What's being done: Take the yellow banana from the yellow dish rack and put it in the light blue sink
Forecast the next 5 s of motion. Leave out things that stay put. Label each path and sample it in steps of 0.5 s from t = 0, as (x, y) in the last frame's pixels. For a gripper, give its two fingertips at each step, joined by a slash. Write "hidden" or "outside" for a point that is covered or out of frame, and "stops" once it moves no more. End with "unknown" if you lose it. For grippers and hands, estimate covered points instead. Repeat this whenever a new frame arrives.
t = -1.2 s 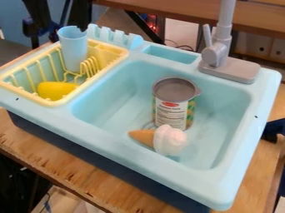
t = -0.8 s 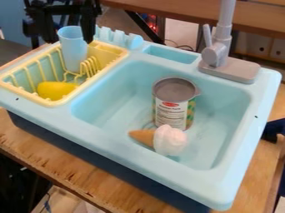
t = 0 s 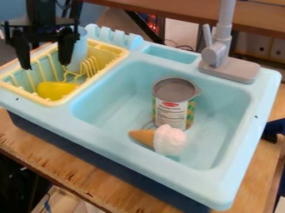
yellow banana: (59, 91) (59, 91) (59, 91) (59, 91) (61, 85) (63, 76) (61, 61) (75, 55) (99, 57) (98, 89) (107, 91)
black robot gripper: (27, 69)/(65, 65) (40, 80)/(74, 71) (44, 90)/(74, 80) (46, 98)/(74, 87) (49, 92)/(72, 83) (50, 80)/(70, 74) (45, 58)/(72, 58) (59, 47)/(87, 55) (85, 45)/(111, 59) (85, 77)/(109, 89) (96, 81)/(118, 91)

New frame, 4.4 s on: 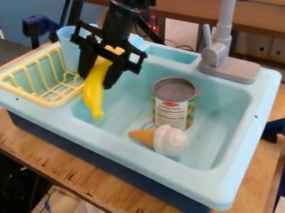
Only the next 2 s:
yellow banana: (96, 88) (105, 91) (115, 93) (120, 97) (122, 100)
black robot gripper: (83, 76)/(107, 88) (93, 80)/(116, 91) (104, 84)/(125, 94) (109, 86)/(131, 96) (111, 88)/(135, 99)

